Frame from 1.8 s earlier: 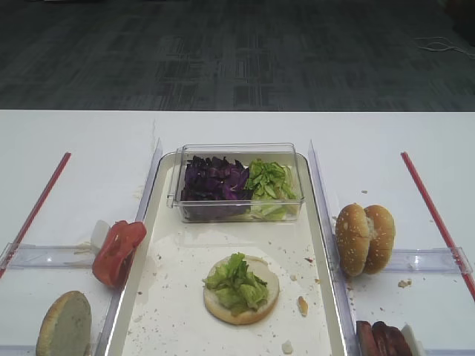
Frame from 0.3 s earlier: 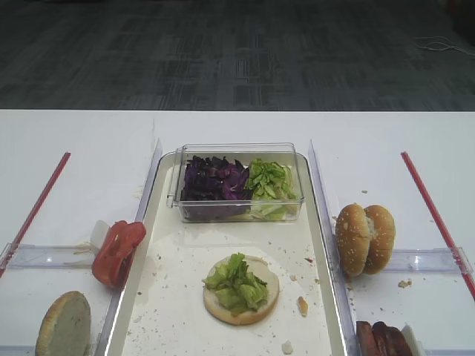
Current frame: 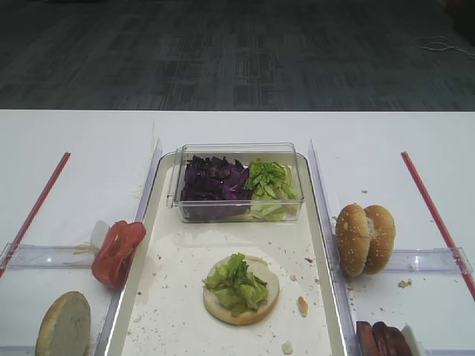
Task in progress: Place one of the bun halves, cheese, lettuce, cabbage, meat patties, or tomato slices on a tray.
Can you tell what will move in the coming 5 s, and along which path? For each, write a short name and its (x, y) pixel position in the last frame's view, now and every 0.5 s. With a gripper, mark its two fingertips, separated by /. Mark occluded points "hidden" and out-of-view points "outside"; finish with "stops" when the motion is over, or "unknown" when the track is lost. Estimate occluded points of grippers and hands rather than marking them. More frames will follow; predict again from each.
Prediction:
red tomato slice: (125, 251) (125, 251) (125, 251) (125, 251) (125, 251) (125, 251) (124, 251) (121, 251) (120, 251) (118, 237) (176, 246)
robot's left gripper: outside outside outside/(15, 220) (88, 228)/(128, 242) (120, 231)/(157, 245) (123, 260)/(151, 272) (118, 254)/(138, 264) (120, 252)/(127, 255) (123, 253)/(124, 254) (122, 227)/(124, 227) (175, 244)/(177, 245)

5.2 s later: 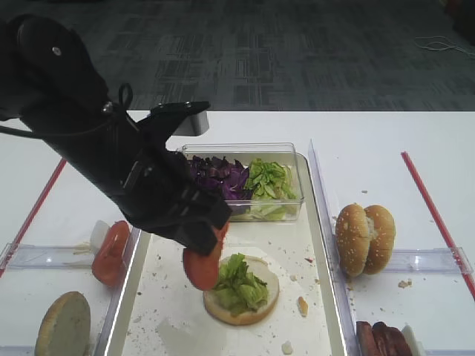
red tomato slice: (206, 254) (242, 255) (250, 271) (249, 277) (244, 275) (238, 273) (239, 277) (239, 280) stops
robot's left gripper: (212, 249)/(214, 250) (250, 255)/(251, 255) (259, 273)/(261, 274) (256, 279)/(258, 279) (248, 275)/(265, 276) (240, 270)/(257, 269) (240, 274)/(260, 273) (236, 278)/(257, 278) (231, 282)/(253, 282) (218, 260)/(240, 260) (214, 262)/(237, 262)

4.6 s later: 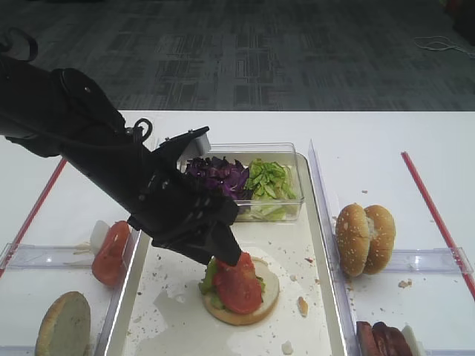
robot's left gripper: (216, 262)/(238, 262) (215, 256)/(237, 256) (196, 229)/(219, 233) (116, 225)/(139, 235) (39, 207)/(67, 210) outside outside outside outside outside outside

